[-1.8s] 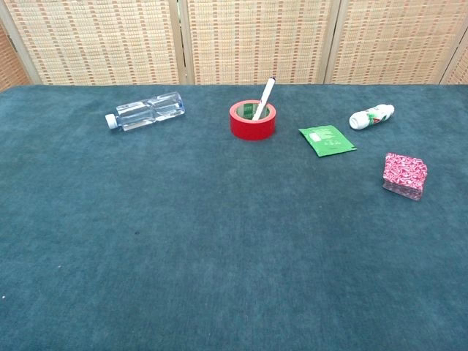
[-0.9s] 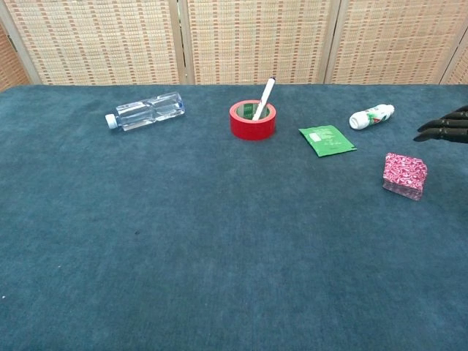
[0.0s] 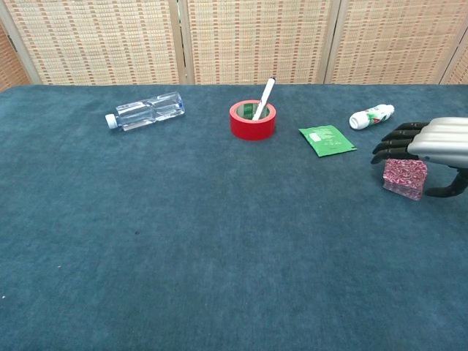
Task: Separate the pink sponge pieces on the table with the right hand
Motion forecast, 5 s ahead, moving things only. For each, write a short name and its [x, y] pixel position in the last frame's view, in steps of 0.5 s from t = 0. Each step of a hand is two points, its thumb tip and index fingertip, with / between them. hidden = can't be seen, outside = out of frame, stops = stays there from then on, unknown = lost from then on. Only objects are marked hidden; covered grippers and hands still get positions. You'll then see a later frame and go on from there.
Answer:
pink patterned sponge stack: [405, 171] [406, 171] [409, 171] [410, 171] [412, 171] [413, 172] [411, 172] [410, 171] [404, 167] [379, 166] [347, 186]
silver and black robot hand: [425, 192]/[371, 162] [423, 190]/[381, 169] [426, 188]/[385, 170] [428, 187]/[384, 166] [430, 186]/[387, 167] [429, 186]/[390, 169] [426, 186]/[388, 168] [424, 184]/[386, 166] [418, 180]/[381, 161] [394, 179]/[355, 160] [361, 199]/[322, 181]

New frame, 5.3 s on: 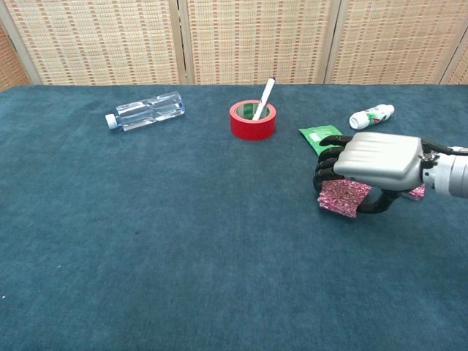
pink patterned sponge stack: [406, 176] [406, 176] [406, 176] [406, 176] [407, 176] [409, 176] [409, 177] [407, 175] [402, 175] [397, 207] [401, 236]
silver and black robot hand: [357, 208]/[319, 191] [385, 189]/[328, 154] [443, 185]/[376, 151] [428, 191]/[373, 162] [425, 192]/[382, 174] [426, 190]/[388, 175] [426, 192]/[387, 176] [422, 189]/[385, 172] [421, 188]/[380, 170] [417, 221]/[370, 203] [424, 247]/[373, 231]

